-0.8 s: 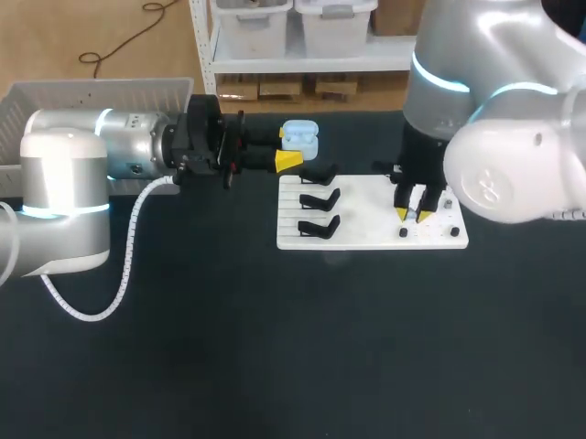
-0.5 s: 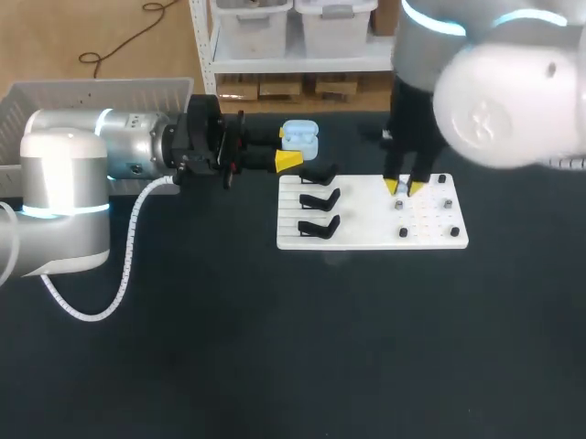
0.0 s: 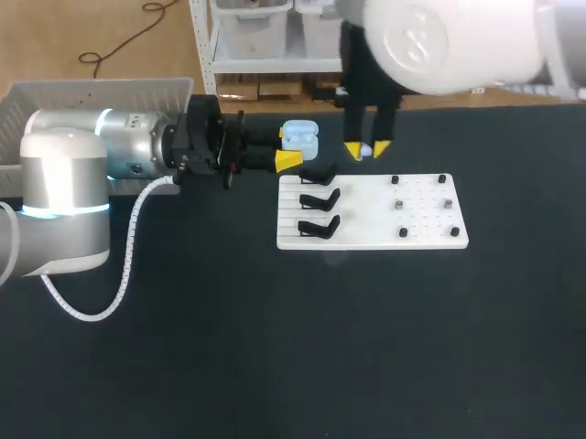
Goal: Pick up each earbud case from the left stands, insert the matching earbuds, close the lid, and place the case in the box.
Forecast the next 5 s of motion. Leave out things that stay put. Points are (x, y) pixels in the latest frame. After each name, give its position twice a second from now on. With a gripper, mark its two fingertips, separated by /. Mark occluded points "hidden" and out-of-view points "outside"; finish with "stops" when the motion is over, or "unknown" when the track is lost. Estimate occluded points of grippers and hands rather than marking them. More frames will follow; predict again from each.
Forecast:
light blue earbud: (364, 151) (335, 133) (319, 124) (304, 122) (298, 123) (297, 126) (295, 128) (294, 129) (293, 130) stops
robot's right gripper: (360, 155)/(372, 155) (327, 135)/(338, 134) (319, 128)/(330, 126) (297, 128)/(308, 123) (293, 129)/(303, 124) (292, 132)/(302, 127) (291, 132)/(300, 127) (290, 133)/(299, 128) (289, 135)/(298, 130) (284, 138)/(300, 130) (272, 126)/(326, 104)

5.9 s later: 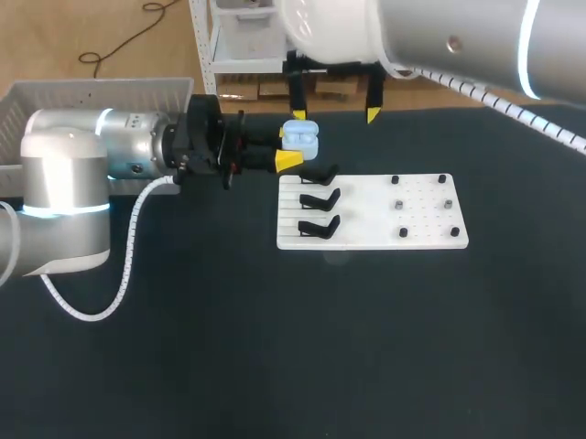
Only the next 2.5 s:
light blue earbud case: (299, 141) (299, 145) (297, 136) (264, 117) (191, 101) (119, 86)
robot's left gripper: (303, 142)/(302, 154) (303, 142)/(302, 154) (303, 141)/(301, 152) (287, 103)/(286, 113) (205, 59)/(207, 68) (108, 80)/(116, 86)
robot's right gripper: (309, 124)/(367, 122) (307, 129)/(367, 125) (336, 104)/(403, 100) (372, 132)/(440, 127) (376, 134)/(444, 131) (377, 134)/(444, 131)

